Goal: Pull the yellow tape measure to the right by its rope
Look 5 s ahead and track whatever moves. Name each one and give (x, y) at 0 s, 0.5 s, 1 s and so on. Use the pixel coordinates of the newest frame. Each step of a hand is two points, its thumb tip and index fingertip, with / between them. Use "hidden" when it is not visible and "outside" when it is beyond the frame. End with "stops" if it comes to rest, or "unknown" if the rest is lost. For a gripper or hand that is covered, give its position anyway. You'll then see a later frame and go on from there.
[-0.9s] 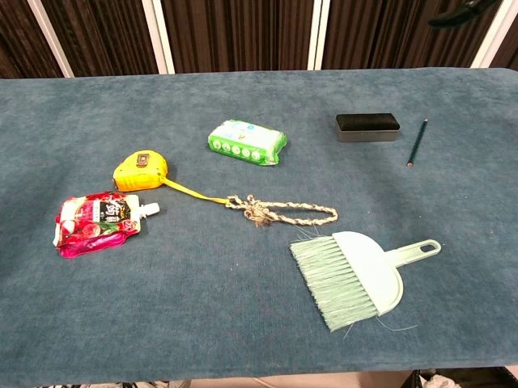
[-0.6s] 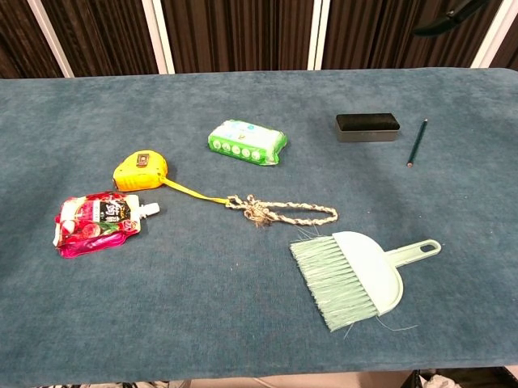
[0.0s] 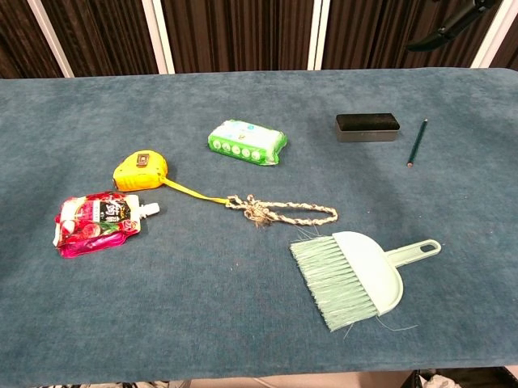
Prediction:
yellow tape measure: (142, 171) (142, 171) (142, 171) (142, 171) (142, 171) (142, 171) (142, 171) (142, 171) (142, 171) (201, 178) (331, 185)
beige braided rope loop: (278, 212) (278, 212) (278, 212) (278, 212) (278, 212) (278, 212) (276, 212) (273, 214) (279, 207) (351, 172) (482, 145)
black and silver robot hand: (408, 48)/(397, 0) (398, 130)/(382, 58) (356, 188)/(339, 136) (344, 210)/(332, 183) (341, 215)/(333, 196) (337, 218)/(331, 201) (331, 220)/(329, 205) (327, 220)/(329, 208) (336, 211)/(338, 197) (417, 167)/(419, 155) outside

